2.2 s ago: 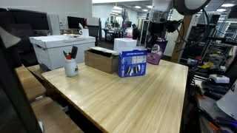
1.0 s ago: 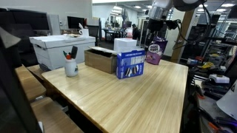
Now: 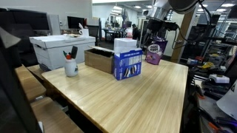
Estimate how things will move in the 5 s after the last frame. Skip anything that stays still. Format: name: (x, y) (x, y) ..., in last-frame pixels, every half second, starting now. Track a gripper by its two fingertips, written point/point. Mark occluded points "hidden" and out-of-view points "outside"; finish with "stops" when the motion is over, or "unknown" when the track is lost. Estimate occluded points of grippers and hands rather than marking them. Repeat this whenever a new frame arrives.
blue Oreo box: (128, 65) (125, 65) stops
gripper: (143, 51)/(143, 51) (139, 51)/(139, 51) (137, 50)/(137, 50) (136, 49)/(136, 50) (137, 46)/(137, 46) (137, 45)/(137, 46) (134, 48)/(134, 48) (131, 51)/(131, 52) (135, 54)/(135, 54) (135, 48)/(134, 49) (131, 46)/(131, 46)

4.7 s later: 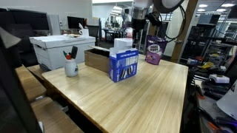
gripper: (134, 47)/(134, 47) (130, 46)/(130, 46) (126, 48)/(126, 48) (123, 49)/(123, 49) (129, 50)/(129, 50) (141, 41)/(141, 41) (147, 42)/(147, 42) (154, 53)/(152, 57) (157, 54)/(151, 58) (160, 46)/(157, 49) (167, 37)/(165, 41)

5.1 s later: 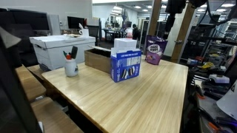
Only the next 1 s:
gripper: (166, 35)/(165, 39) (162, 32)/(158, 37) (162, 32)/(158, 37)

